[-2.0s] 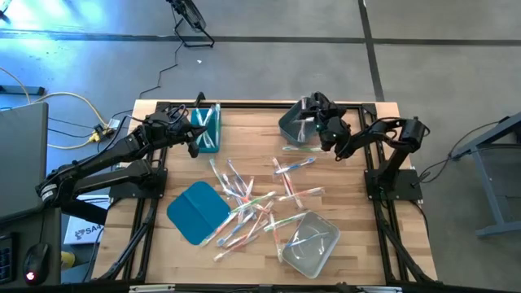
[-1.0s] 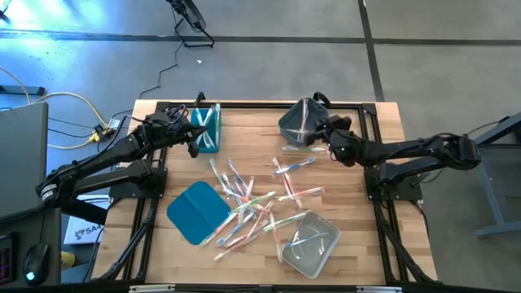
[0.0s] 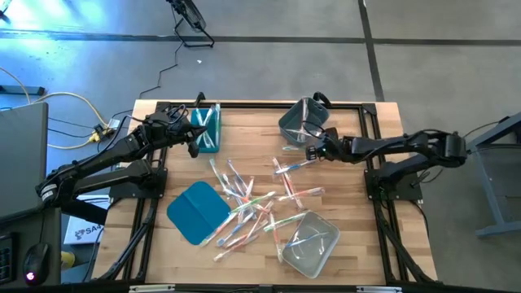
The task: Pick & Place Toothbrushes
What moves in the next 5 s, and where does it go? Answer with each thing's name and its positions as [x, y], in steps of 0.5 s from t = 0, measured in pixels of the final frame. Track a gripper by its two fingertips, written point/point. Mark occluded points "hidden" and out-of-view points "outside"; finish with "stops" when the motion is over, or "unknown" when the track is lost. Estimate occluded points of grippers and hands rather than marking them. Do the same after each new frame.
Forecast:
wrapped pink toothbrush: [308, 134] [309, 129] [308, 124] stops
robot's right gripper: [316, 146]/[316, 146] [318, 130]/[318, 130] [321, 121]/[321, 121] [318, 112]/[318, 112] [312, 103]/[312, 103] [307, 100]/[307, 100] [299, 105]/[299, 105] [300, 110]/[300, 110] [309, 109]/[309, 109] [319, 113]/[319, 113] [317, 115]/[317, 115]

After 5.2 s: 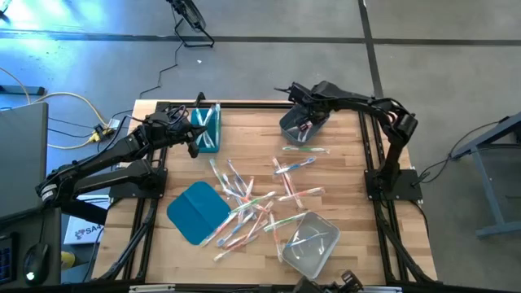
wrapped pink toothbrush: [306, 125] [304, 126] [302, 127] [299, 126] [297, 125] stops
robot's right gripper: [319, 120]/[319, 120] [320, 127]/[320, 127] [323, 130]/[323, 130] [321, 125]/[321, 125] [314, 116]/[314, 116] [305, 112]/[305, 112] [316, 119]/[316, 119] [322, 145]/[322, 145] [294, 171]/[294, 171] [284, 166]/[284, 166] [288, 165]/[288, 165]

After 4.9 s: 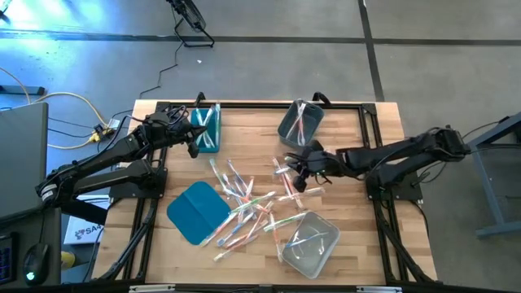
wrapped blue toothbrush: [295, 166] [295, 166] [295, 166] [295, 166] [295, 166] [294, 168] [290, 165] [287, 162] [300, 180] [309, 208] [308, 226]
robot's right gripper: [288, 165]/[288, 165] [287, 163]/[287, 163] [290, 175]/[292, 167] [290, 171]/[292, 164] [292, 172]/[294, 164] [293, 171]/[294, 167] [293, 172]/[293, 172] [286, 168]/[286, 167] [289, 189]/[289, 189] [300, 219]/[300, 218] [308, 231]/[308, 230]

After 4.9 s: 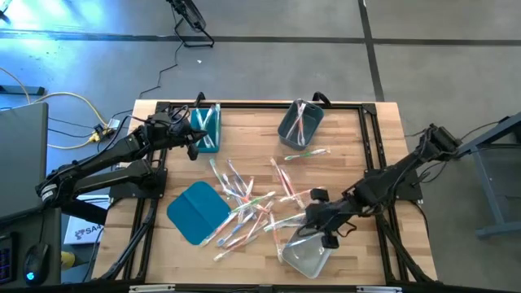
wrapped blue toothbrush: [308, 225] [309, 233] [306, 231] [306, 232] [306, 233] [307, 237] [307, 242] [308, 242] [308, 243] [311, 242] [324, 238]
light gray container: [311, 244] [311, 244] [311, 244] [311, 244] [311, 244] [312, 247] [313, 251] [314, 254] [314, 254] [317, 253] [329, 248]
robot's right gripper: [307, 227]/[307, 226] [312, 241]/[312, 240] [310, 241]/[310, 235] [305, 238]/[305, 236] [295, 223]/[295, 223] [292, 230]/[292, 230] [302, 247]/[302, 247] [301, 236]/[301, 236] [329, 240]/[329, 240] [344, 246]/[344, 246] [356, 231]/[356, 231]

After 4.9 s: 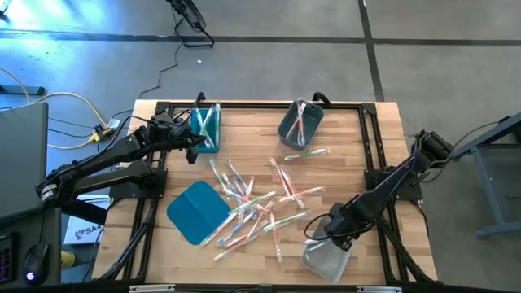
robot's right gripper: [355, 232]/[355, 232] [350, 230]/[350, 230] [323, 203]/[323, 203] [293, 173]/[293, 173] [279, 153]/[279, 153] [278, 141]/[278, 141] [275, 131]/[275, 131] [275, 129]/[275, 129] [274, 132]/[274, 132] [275, 137]/[275, 137] [284, 144]/[284, 144]

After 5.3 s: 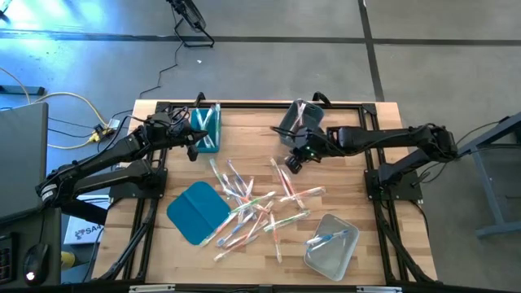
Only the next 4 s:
wrapped orange toothbrush: [301, 195] [301, 195] [301, 195] [301, 195] [301, 195] [301, 195] [303, 197] [303, 180] [305, 162]
robot's right gripper: [291, 152]/[291, 152] [292, 167]/[293, 167] [290, 188]/[291, 179] [288, 195]/[288, 187] [290, 201]/[290, 193] [291, 201]/[291, 196] [291, 198]/[291, 198] [287, 183]/[287, 183] [291, 158]/[291, 158]

